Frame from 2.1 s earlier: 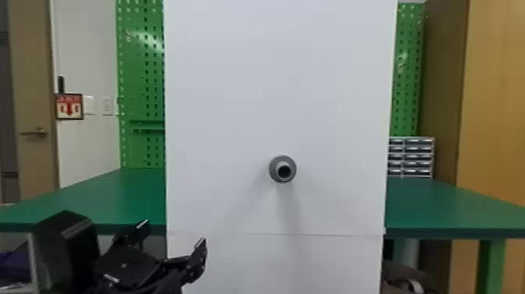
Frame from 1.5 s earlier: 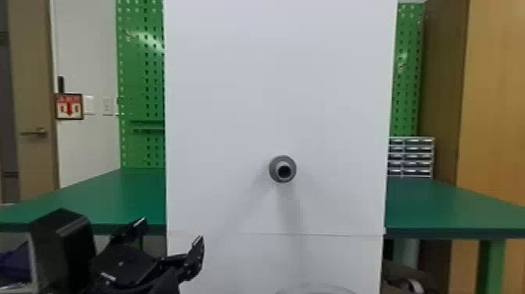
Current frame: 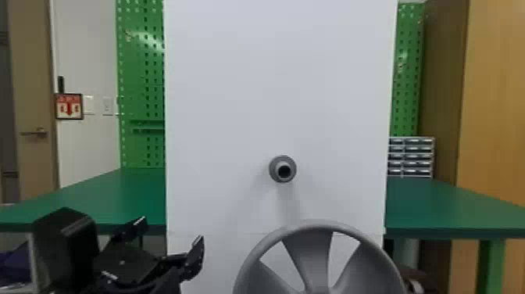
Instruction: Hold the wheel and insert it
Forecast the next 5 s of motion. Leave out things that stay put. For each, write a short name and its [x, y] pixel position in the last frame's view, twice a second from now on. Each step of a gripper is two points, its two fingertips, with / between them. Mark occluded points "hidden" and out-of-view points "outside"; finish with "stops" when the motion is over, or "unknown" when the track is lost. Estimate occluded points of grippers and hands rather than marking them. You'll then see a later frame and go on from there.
gray five-spoke wheel: [320, 292] [315, 286] [306, 269] [301, 251] [297, 234] [293, 219] [288, 205] [284, 191] [281, 180] [282, 173] [282, 173]
left gripper: [144, 218]/[201, 237] [145, 218]/[202, 238] [147, 220]/[204, 240] [147, 222]/[205, 241] [149, 224]/[206, 243] [150, 225]/[206, 244] [151, 226]/[207, 245] stops
right gripper: outside [383, 277]/[399, 278] [374, 262]/[391, 263] [369, 244]/[385, 246] [365, 226]/[381, 228] [361, 211]/[377, 213] [357, 197]/[373, 199] [354, 183]/[370, 186] [351, 172]/[367, 175] [352, 167]/[367, 169] [352, 166]/[368, 169]

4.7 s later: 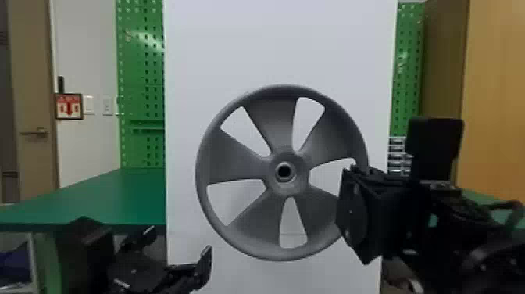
gray five-spoke wheel: [282, 172] [282, 173] [282, 173] [285, 171] [290, 173] [293, 175] [294, 176] [293, 174] [290, 176] [288, 178] [285, 178]
right gripper: [353, 166]/[368, 168] [352, 166]/[367, 169] [352, 167]/[368, 169] [354, 165]/[369, 167] [355, 167]/[370, 169] [356, 170]/[370, 171] [354, 170]/[367, 172] [351, 168]/[364, 170] [346, 169]/[359, 171] [342, 171]/[354, 172] [338, 169]/[350, 171]

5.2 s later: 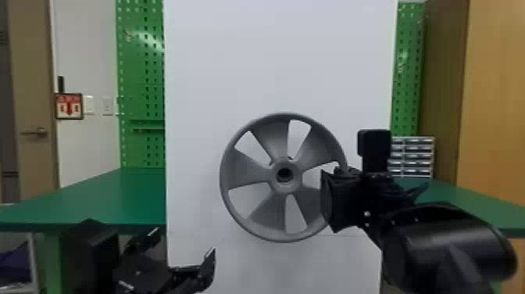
right gripper: [336, 168]/[349, 170] [336, 167]/[348, 169] [335, 166]/[347, 168] [335, 165]/[347, 167] [334, 166]/[347, 167] [333, 166]/[346, 167] [335, 165]/[349, 165] [337, 166]/[354, 166] [329, 170]/[367, 170] [329, 173]/[380, 173] [330, 175]/[386, 176]

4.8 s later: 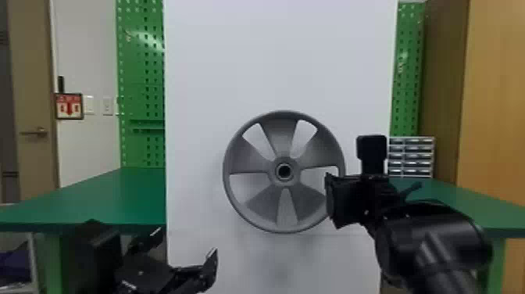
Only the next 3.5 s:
left gripper: [162, 229]/[217, 250] [158, 231]/[213, 251] [154, 233]/[210, 253] [152, 230]/[207, 249] [150, 229]/[206, 247] stops
right gripper: [328, 174]/[384, 175] [332, 177]/[388, 178] [336, 181]/[393, 181] [360, 220]/[420, 220] [379, 272]/[443, 274] outside outside outside

